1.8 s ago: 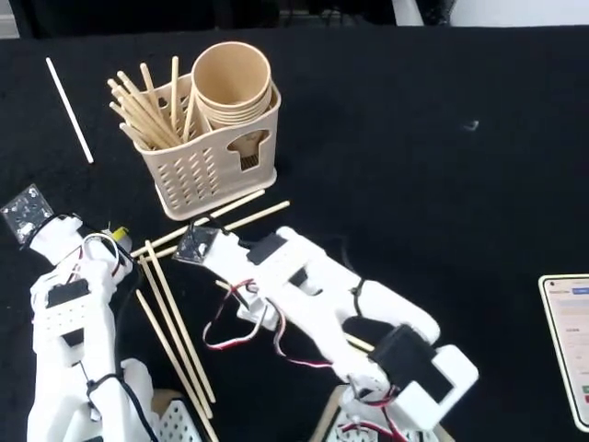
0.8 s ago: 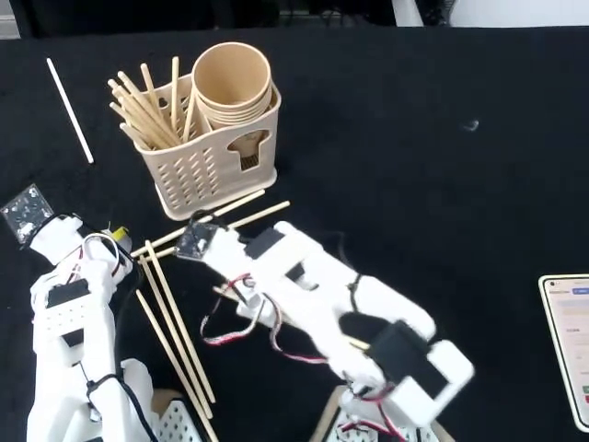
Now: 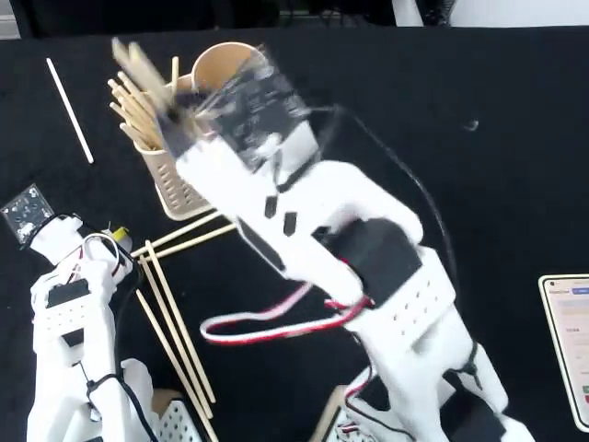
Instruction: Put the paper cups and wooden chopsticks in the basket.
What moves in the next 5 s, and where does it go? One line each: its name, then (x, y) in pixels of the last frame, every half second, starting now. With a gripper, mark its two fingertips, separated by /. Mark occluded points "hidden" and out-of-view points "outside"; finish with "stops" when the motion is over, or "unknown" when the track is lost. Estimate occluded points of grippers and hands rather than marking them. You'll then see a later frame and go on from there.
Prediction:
wooden chopstick: (198, 166) (163, 67) (187, 99) (196, 112) stops
wooden chopstick: (210, 169) (168, 67) (159, 112) (155, 130) stops
wooden chopstick: (70, 110) (70, 110) (70, 110) (70, 110) (70, 110) (70, 110) (61, 116) (50, 124) hidden hidden hidden
left gripper: (105, 233)/(116, 229) (105, 233)/(116, 229) (73, 228)/(85, 224) (27, 186)/(42, 180) (8, 149)/(31, 139) (41, 126)/(68, 113) (55, 121)/(74, 112) (47, 128)/(54, 125) outside outside outside
right gripper: (156, 104)/(169, 98) (144, 47)/(157, 43) (264, 119)/(291, 108) (330, 204)/(353, 197) (341, 252)/(358, 249) (341, 259)/(357, 256) (339, 260)/(355, 257) stops

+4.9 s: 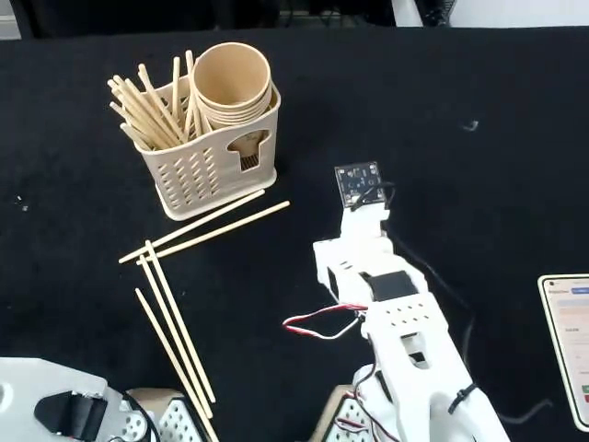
wooden chopstick: hidden hidden hidden hidden (120, 29) (118, 36) (116, 47) (133, 72) (156, 99) (174, 121) (174, 121)
left gripper: outside outside outside outside (98, 2)/(109, 0) (100, 16)/(111, 12) (102, 39)/(114, 33) (109, 102)/(126, 95) (117, 176)/(141, 168) (128, 245)/(156, 236) (141, 289)/(175, 278)

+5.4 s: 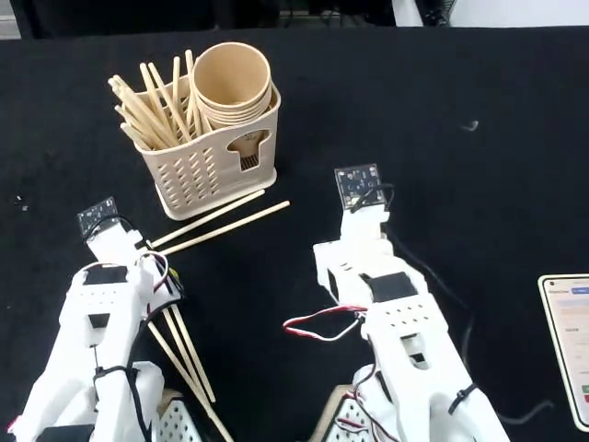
wooden chopstick: (180, 321) (168, 326) (159, 309) (68, 206) (63, 104) (120, 43) (144, 91) (154, 132) stops
wooden chopstick: (176, 337) (168, 342) (160, 324) (74, 221) (68, 118) (122, 55) (144, 98) (152, 134) stops
left gripper: (136, 293)/(173, 276) (143, 291)/(156, 285) (135, 274)/(148, 268) (42, 175)/(46, 167) (33, 72)/(39, 67) (83, 5)/(101, 4) (91, 41)/(124, 31) (88, 173)/(123, 159) (110, 268)/(139, 255) (129, 297)/(155, 283) (138, 290)/(159, 280)

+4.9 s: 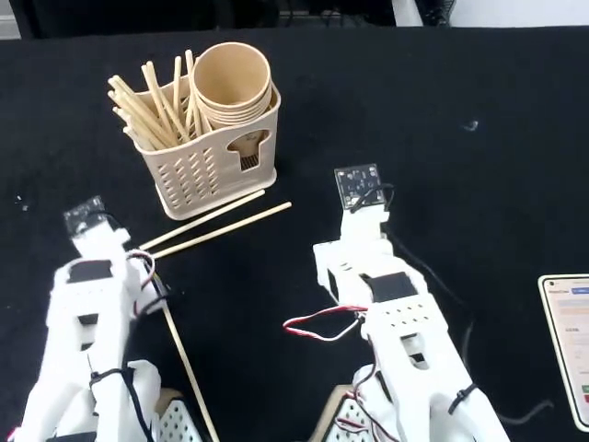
wooden chopstick: (186, 363) (188, 362) (188, 362) (179, 368) (159, 307) (165, 283) (172, 282) (171, 284) (166, 294) (161, 304) (164, 316)
wooden chopstick: (191, 226) (191, 226) (191, 226) (191, 226) (191, 226) (191, 226) (191, 226) (190, 232) (185, 262) (179, 292) (190, 325)
wooden chopstick: (214, 233) (214, 233) (214, 233) (214, 233) (214, 233) (214, 233) (214, 233) (215, 238) (218, 263) (221, 288) (223, 300)
left gripper: (135, 289)/(158, 279) (147, 291)/(162, 285) (144, 296)/(173, 277) (145, 298)/(154, 294) (101, 267)/(108, 261) (89, 259)/(94, 260) (100, 250)/(108, 279) (112, 252)/(116, 281) (115, 256)/(114, 279) (118, 260)/(113, 278) (125, 266)/(116, 283)

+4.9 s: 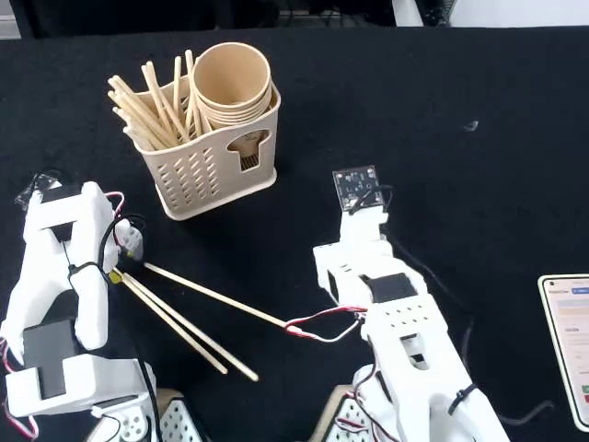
wooden chopstick: (164, 316) (164, 316) (164, 315) (126, 277) (69, 179) (93, 77) (115, 79) (132, 106) (149, 134) (152, 139) (152, 139)
wooden chopstick: (190, 325) (190, 326) (185, 328) (143, 295) (80, 195) (102, 93) (125, 99) (143, 130) (160, 161) (164, 168) (164, 168)
left gripper: (122, 264)/(113, 280) (134, 275)/(125, 295) (138, 278)/(129, 292) (103, 237)/(94, 247) (26, 115)/(34, 115) (44, 17)/(59, 17) (47, 40)/(65, 39) (40, 90)/(60, 87) (34, 140)/(54, 136) (39, 218)/(56, 212) (44, 269)/(57, 261)
right gripper: (336, 264)/(352, 262) (335, 265)/(351, 262) (335, 265)/(351, 262) (335, 265)/(351, 262) (335, 265)/(351, 262) (335, 265)/(351, 262) (323, 269)/(340, 264) (308, 273)/(326, 265) (294, 278)/(313, 267) (236, 293)/(253, 275) (194, 280)/(208, 262)

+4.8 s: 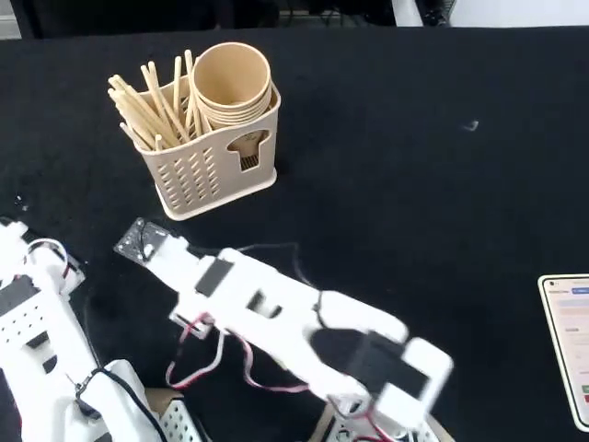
wooden chopstick: (225, 309) (223, 263) (217, 218) (196, 173) (176, 129) (171, 120) stops
left gripper: (44, 270)/(58, 262) (44, 267)/(56, 260) (46, 265)/(57, 259) (55, 266)/(66, 259) (64, 266)/(75, 259) (76, 265)/(86, 259) (113, 255)/(124, 253) (128, 263)/(140, 262) (133, 295)/(143, 294) (133, 302)/(144, 300) (133, 302)/(144, 300)
right gripper: (195, 303)/(210, 281) (193, 247)/(204, 234) (187, 191)/(198, 184) (171, 136)/(189, 122) (154, 81)/(179, 61) (244, 157)/(267, 146) (346, 213)/(357, 210) (347, 252)/(357, 250) (353, 292)/(364, 290) (355, 300)/(365, 298) (355, 300)/(365, 298)

